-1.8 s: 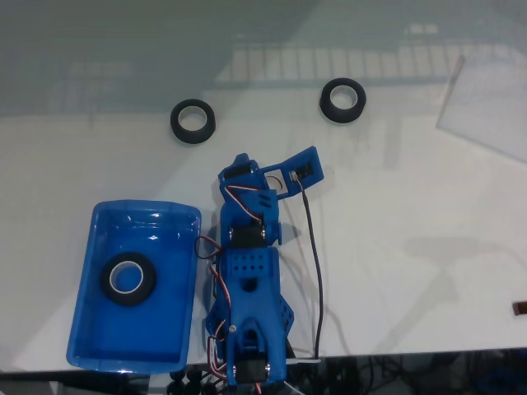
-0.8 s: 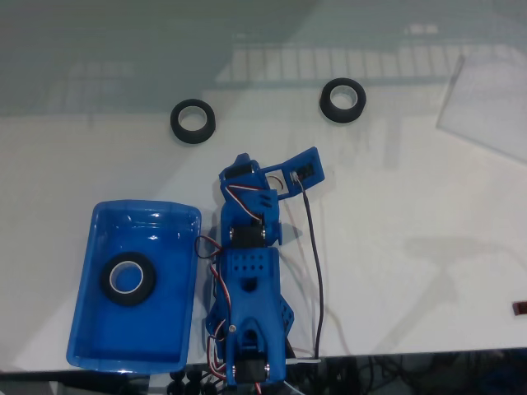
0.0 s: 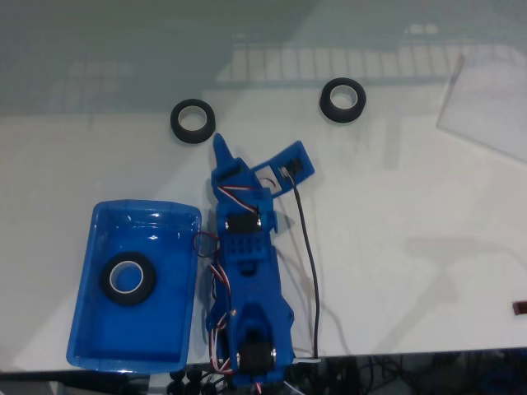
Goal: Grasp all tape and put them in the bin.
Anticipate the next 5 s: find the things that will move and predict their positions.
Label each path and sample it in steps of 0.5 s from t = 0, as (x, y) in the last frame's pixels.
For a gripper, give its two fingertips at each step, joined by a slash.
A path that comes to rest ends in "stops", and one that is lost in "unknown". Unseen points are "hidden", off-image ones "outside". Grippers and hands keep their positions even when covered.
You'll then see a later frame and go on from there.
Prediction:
black tape roll: (193, 121) (193, 121) (193, 121) (196, 117) (200, 112) (203, 108) (172, 157) (140, 207) (108, 256) (111, 263) (114, 269)
gripper: (243, 166)/(208, 178) (214, 135)/(183, 153) (208, 134)/(180, 150) (209, 136)/(185, 149) (211, 137)/(207, 138) (219, 114)/(215, 115) (180, 139)/(176, 142) (135, 226)/(133, 231) (129, 247)/(128, 252) (126, 244)/(116, 276) (127, 186)/(92, 220)

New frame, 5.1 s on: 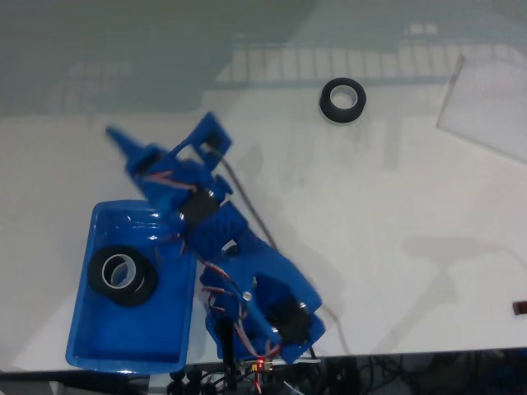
black tape roll: (343, 100) (343, 100) (343, 100) (343, 100) (343, 100) (339, 101) (334, 102) (324, 100) hidden (137, 171) (126, 203)
gripper: (145, 158)/(104, 183) (262, 120)/(224, 106) (312, 112)/(282, 88) (327, 120)/(300, 98) (327, 120)/(302, 100) (326, 125)/(308, 110) (328, 125)/(325, 122) (319, 116)/(316, 113) (249, 112)/(244, 110) (171, 151)/(166, 153) (147, 209)/(144, 214)

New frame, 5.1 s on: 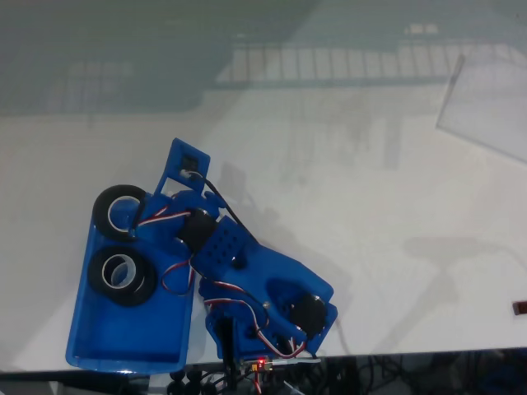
black tape roll: (114, 271) (114, 271) (120, 288) stops
black tape roll: (122, 213) (114, 233) (133, 249) stops
gripper: (143, 214)/(140, 219) (139, 230)/(135, 238) (132, 223)/(118, 251) (170, 127)/(140, 141) (258, 128)/(235, 127) (268, 142)/(268, 142) (265, 157)/(265, 157) stops

